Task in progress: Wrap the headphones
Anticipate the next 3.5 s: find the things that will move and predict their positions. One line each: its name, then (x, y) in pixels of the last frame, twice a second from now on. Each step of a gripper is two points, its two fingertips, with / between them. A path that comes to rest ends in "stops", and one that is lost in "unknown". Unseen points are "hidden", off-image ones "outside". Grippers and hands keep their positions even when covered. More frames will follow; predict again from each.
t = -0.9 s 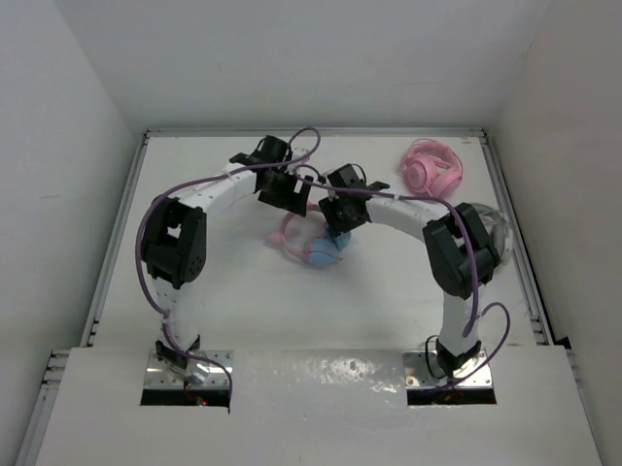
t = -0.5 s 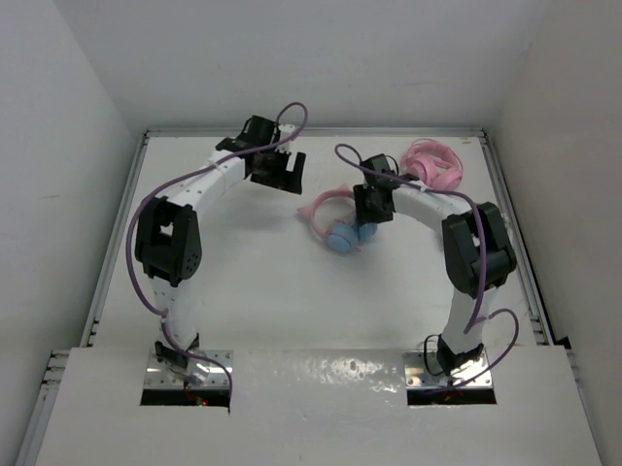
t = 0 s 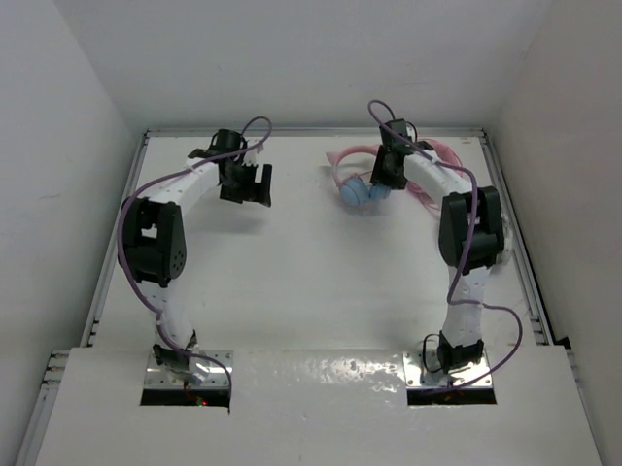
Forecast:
robot's left gripper: (245, 202)/(271, 205) (239, 200)/(266, 203) (237, 200)/(265, 203) (237, 200)/(265, 203) (237, 200)/(264, 202) (236, 199)/(263, 202) (230, 187)/(258, 195) (202, 230)/(234, 245)
robot's right gripper: (377, 185)/(391, 188) (381, 176)/(393, 180) (382, 178)/(395, 181) (383, 176)/(397, 179) (380, 182)/(396, 189) (375, 165)/(405, 176) (404, 225)/(440, 229) (409, 258)/(443, 260)

